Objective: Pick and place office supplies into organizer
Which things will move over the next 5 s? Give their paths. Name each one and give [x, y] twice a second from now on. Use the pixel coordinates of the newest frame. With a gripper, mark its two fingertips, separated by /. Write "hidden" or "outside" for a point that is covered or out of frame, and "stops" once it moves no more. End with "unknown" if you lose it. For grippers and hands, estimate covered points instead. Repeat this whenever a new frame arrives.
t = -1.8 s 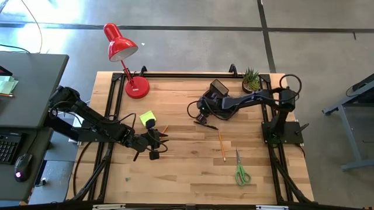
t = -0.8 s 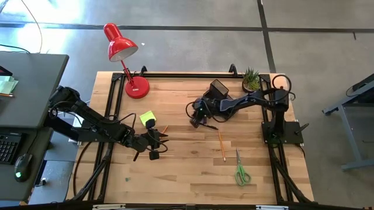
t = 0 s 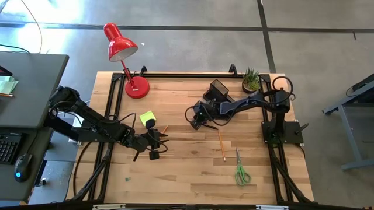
robot's right gripper: [193, 117]/[195, 114] [190, 106]/[193, 102] [192, 108]/[193, 103] [191, 106]/[192, 102] [191, 106]/[191, 102] [191, 108]/[191, 104] [190, 107]/[190, 104] [190, 105]/[190, 105] [205, 97]/[205, 97] [210, 97]/[211, 96] [203, 110]/[204, 107]

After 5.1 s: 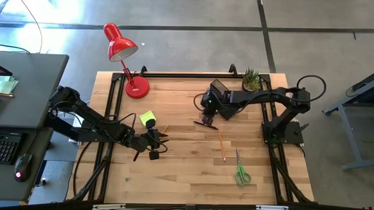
robot's right gripper: [202, 114]/[203, 111] [201, 116]/[203, 113] [200, 119]/[205, 114] [201, 120]/[206, 116] [201, 120]/[204, 118] [196, 117]/[198, 115] [201, 112]/[203, 109] [210, 99]/[212, 97] [210, 97]/[212, 94] stops

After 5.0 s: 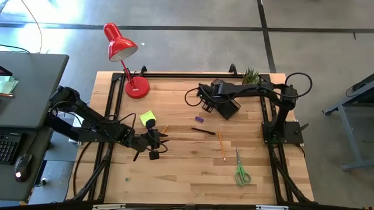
robot's right gripper: [210, 99]/[214, 92] [208, 99]/[213, 93] [207, 100]/[213, 92] [208, 96]/[214, 90] [203, 110]/[208, 103] [197, 120]/[199, 113] [197, 120]/[199, 114] [198, 122]/[199, 117] [199, 117]/[199, 117] [198, 114]/[199, 114] [199, 123]/[201, 116]

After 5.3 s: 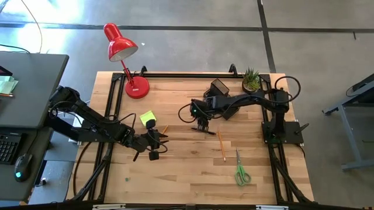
robot's left gripper: [168, 137]/[169, 141] [168, 137]/[169, 141] [168, 137]/[169, 141] [168, 137]/[169, 141] [168, 137]/[168, 140] [168, 137]/[168, 140] [168, 137]/[169, 141] [168, 137]/[169, 141] [172, 138]/[172, 142] [189, 137]/[189, 141] [195, 142]/[194, 145]
robot's right gripper: [199, 122]/[201, 116] [200, 123]/[201, 119] [202, 122]/[202, 120] [203, 110]/[203, 107] [213, 98]/[214, 96] [212, 99]/[214, 95] [207, 108]/[211, 101] [207, 122]/[209, 115] [211, 119]/[215, 114] [218, 118]/[223, 112] [220, 121]/[227, 115]

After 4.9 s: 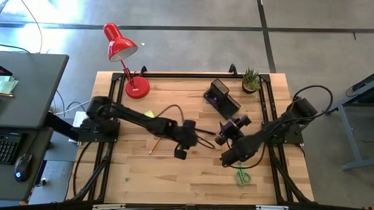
robot's left gripper: [195, 142]/[194, 145] [199, 133]/[198, 136] [199, 130]/[198, 133] [201, 128]/[200, 131] [200, 129]/[199, 132] [200, 130]/[200, 130] [198, 131]/[198, 131] [198, 129]/[197, 129] [200, 126]/[199, 130] [200, 126]/[198, 132] [199, 128]/[199, 129]

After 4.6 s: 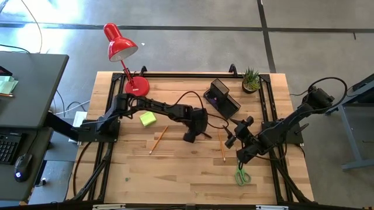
black pen: [201, 131] [202, 130] [205, 129] [208, 126] [206, 114] [203, 113] [201, 113] [199, 113] [198, 116] stops
robot's left gripper: [200, 126]/[198, 131] [200, 128]/[199, 129] [203, 129]/[203, 129] [207, 127]/[207, 127] [207, 115]/[207, 115] [204, 114]/[204, 114] [199, 113]/[199, 114] [199, 115]/[198, 115] [199, 117]/[199, 117] stops
robot's right gripper: [223, 125]/[229, 119] [223, 125]/[229, 119] [229, 126]/[235, 119] [231, 125]/[237, 119] [230, 125]/[236, 119] [217, 119]/[223, 111] [203, 117]/[207, 108] [199, 118]/[201, 110] [197, 119]/[199, 113] stops

